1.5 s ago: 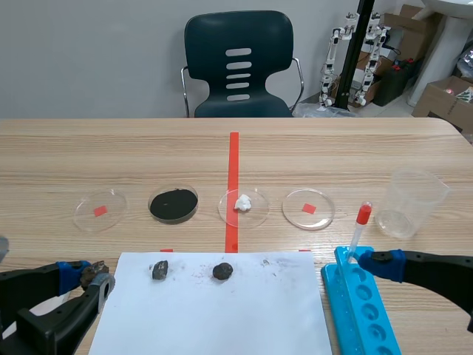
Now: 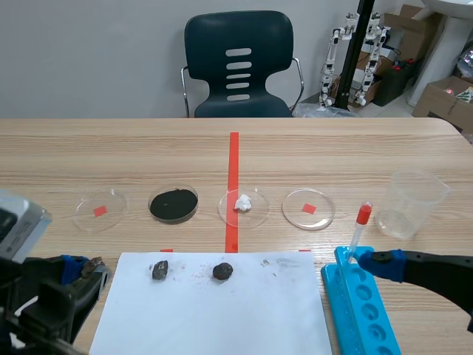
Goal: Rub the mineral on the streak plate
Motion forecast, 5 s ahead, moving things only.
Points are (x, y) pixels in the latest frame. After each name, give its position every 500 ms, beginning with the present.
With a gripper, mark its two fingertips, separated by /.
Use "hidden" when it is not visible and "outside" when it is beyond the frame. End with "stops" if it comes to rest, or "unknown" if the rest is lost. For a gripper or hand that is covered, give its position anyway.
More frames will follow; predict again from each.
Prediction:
robot's left gripper: (92, 269)/(103, 273) (80, 239)/(91, 239) (52, 281)/(63, 279) (40, 277)/(51, 276) (45, 284)/(56, 282) (45, 285)/(56, 284) (24, 290)/(35, 289) (57, 283)/(67, 282) (48, 287)/(58, 286) (47, 288)/(58, 287) (61, 286)/(71, 285)

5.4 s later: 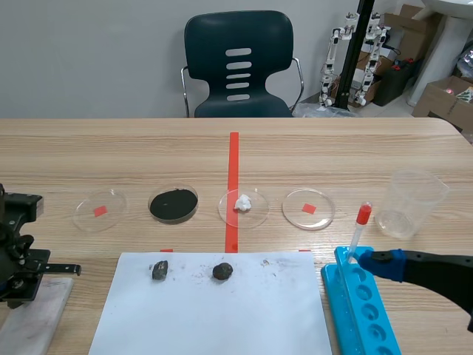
dark brown mineral rock: hidden hidden hidden hidden hidden hidden (92, 170) (93, 199) (95, 229) (95, 238) (95, 239)
robot's left gripper: (16, 296)/(28, 295) (57, 287)/(67, 286) (57, 286)/(68, 285) (35, 290)/(47, 289) (78, 281)/(87, 279) (76, 165)/(86, 165) (77, 159)/(89, 162) (95, 213)/(108, 218) (96, 230)/(108, 236) (96, 239)/(108, 245) (96, 239)/(108, 245)

